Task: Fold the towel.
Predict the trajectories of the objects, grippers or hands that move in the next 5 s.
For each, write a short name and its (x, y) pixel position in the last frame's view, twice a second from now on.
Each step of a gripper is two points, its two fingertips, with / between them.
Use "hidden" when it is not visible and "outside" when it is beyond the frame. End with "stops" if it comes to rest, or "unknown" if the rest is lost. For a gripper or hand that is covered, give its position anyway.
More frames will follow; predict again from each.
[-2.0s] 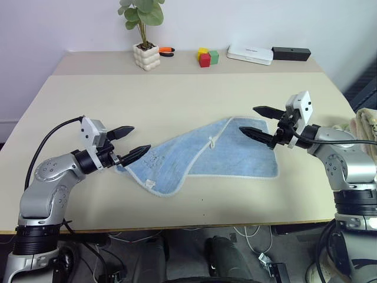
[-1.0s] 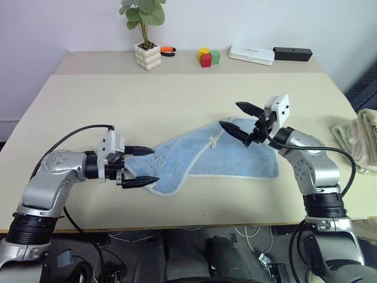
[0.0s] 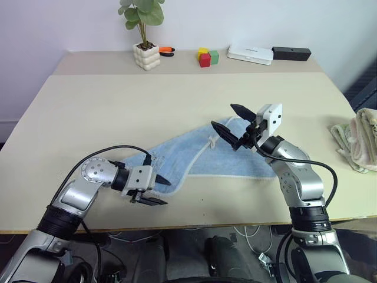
light blue towel: (201, 154) (201, 154) (200, 151) (197, 150) (197, 150) (195, 145) (193, 147) (191, 153) (191, 153) (191, 153) (191, 147)
left gripper: (171, 185)/(168, 203) (167, 188)/(168, 192) (150, 155)/(153, 159) (137, 125)/(141, 128) (139, 125)/(143, 128) (123, 114)/(126, 116) (117, 112)/(121, 114) (122, 118)/(126, 120) (125, 119)/(128, 121) (126, 119)/(129, 121) (125, 113)/(128, 116)
right gripper: (230, 104)/(211, 121) (237, 97)/(216, 113) (250, 107)/(233, 115) (257, 120)/(247, 120) (256, 119)/(250, 120) (257, 114)/(254, 117) (252, 125)/(245, 132) (244, 143)/(229, 159) (250, 134)/(239, 147) (253, 139)/(247, 146) (254, 133)/(251, 135)

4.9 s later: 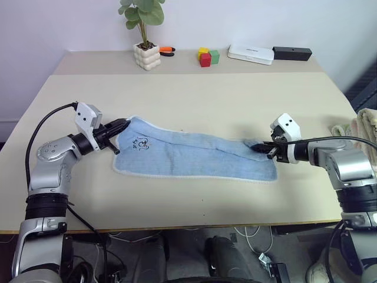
light blue towel: (191, 153) (191, 123) (183, 93) (184, 131) (187, 146) (190, 145) (190, 146) stops
left gripper: (127, 119)/(131, 121) (115, 90)/(118, 93) (104, 72)/(108, 74) (101, 118)/(105, 121) (96, 136)/(100, 139) (105, 125)/(109, 127) (112, 123)/(116, 125) (113, 123)/(119, 127) (111, 103)/(115, 105) (138, 112)/(141, 112) (141, 125)/(144, 125)
right gripper: (253, 145)/(250, 147) (257, 84)/(254, 86) (257, 87)/(253, 88) (268, 128)/(259, 131) (277, 142)/(266, 145) (273, 135)/(265, 138) (266, 135)/(260, 138) (264, 130)/(256, 138) (260, 107)/(255, 111) (235, 118)/(232, 119) (237, 132)/(234, 133)

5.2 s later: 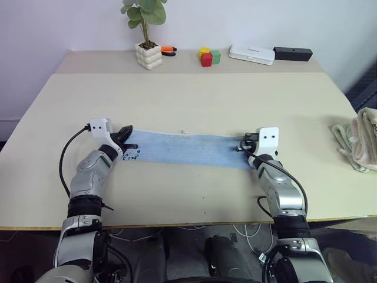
light blue towel: (191, 149) (191, 149) (191, 149) (191, 149) (191, 149) (188, 149) (194, 149) (198, 149) (188, 147) (179, 148) (176, 148)
left gripper: (130, 126)/(133, 126) (130, 123)/(135, 130) (133, 121)/(141, 137) (138, 126)/(143, 147) (142, 131)/(144, 154) (140, 131)/(144, 154) (140, 130)/(145, 152) (141, 129)/(146, 151) (140, 129)/(145, 151) stops
right gripper: (249, 133)/(246, 134) (265, 145)/(261, 140) (278, 160)/(273, 146) (276, 171)/(273, 152) (266, 170)/(266, 150) (262, 156)/(261, 151) (265, 152)/(263, 148) (259, 147)/(257, 144) (218, 142)/(214, 142) (190, 150)/(186, 154) (185, 141)/(178, 147)

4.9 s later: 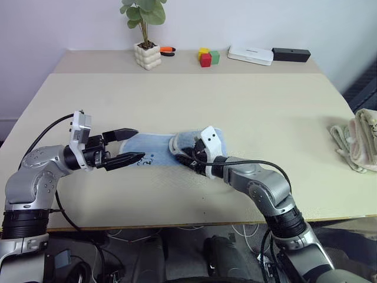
light blue towel: (176, 148) (176, 149) (176, 149) (176, 149) (176, 149) (176, 149) (176, 149) (177, 150) (177, 150) (191, 147) (202, 147)
left gripper: (138, 131)/(145, 154) (138, 131)/(145, 153) (139, 134)/(147, 155) (132, 136)/(144, 152) (118, 138)/(133, 140) (121, 166)/(126, 151) (125, 170)/(125, 152) (124, 165)/(123, 146) (124, 159)/(123, 154) (147, 129)/(150, 126) (195, 139)/(199, 138)
right gripper: (181, 149)/(175, 156) (199, 110)/(193, 113) (211, 135)/(207, 136) (208, 123)/(205, 124) (191, 139)/(185, 142) (198, 122)/(185, 135) (215, 118)/(205, 145) (216, 118)/(206, 146) (217, 117)/(206, 144) (247, 133)/(239, 162) (256, 132)/(245, 159)

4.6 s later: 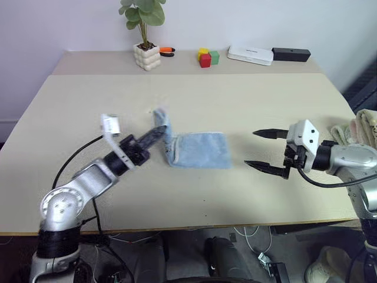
light blue towel: (195, 147) (203, 147) (209, 148) (208, 148) (207, 148) (207, 149) (206, 150) (204, 150) stops
left gripper: (164, 129)/(167, 126) (203, 141)/(207, 141) (232, 151)/(238, 156) (224, 132)/(236, 142) (208, 115)/(216, 120) (201, 121)/(205, 122) (198, 129)/(201, 130) (183, 125)/(190, 128) (165, 114)/(177, 121) (150, 115)/(162, 129) (146, 124)/(152, 144)
right gripper: (253, 133)/(244, 161) (257, 131)/(246, 159) (261, 130)/(248, 157) (261, 112)/(244, 137) (243, 106)/(233, 116) (221, 121)/(218, 121) (224, 131)/(221, 132) (238, 127)/(230, 126) (251, 116)/(235, 114) (242, 126)/(233, 121) (229, 154)/(219, 144)

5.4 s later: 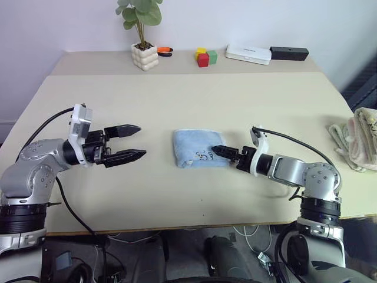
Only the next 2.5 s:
light blue towel: (201, 149) (200, 146) (233, 139) (293, 143) stops
left gripper: (141, 129)/(147, 152) (142, 126)/(149, 149) (150, 122)/(157, 143) (164, 117)/(169, 139) (167, 121)/(173, 143) (170, 124)/(176, 146)
right gripper: (220, 157)/(211, 148) (217, 153)/(212, 147) (245, 146)/(242, 143) (295, 157)/(293, 153) (298, 157)/(299, 148) (302, 162)/(305, 147)

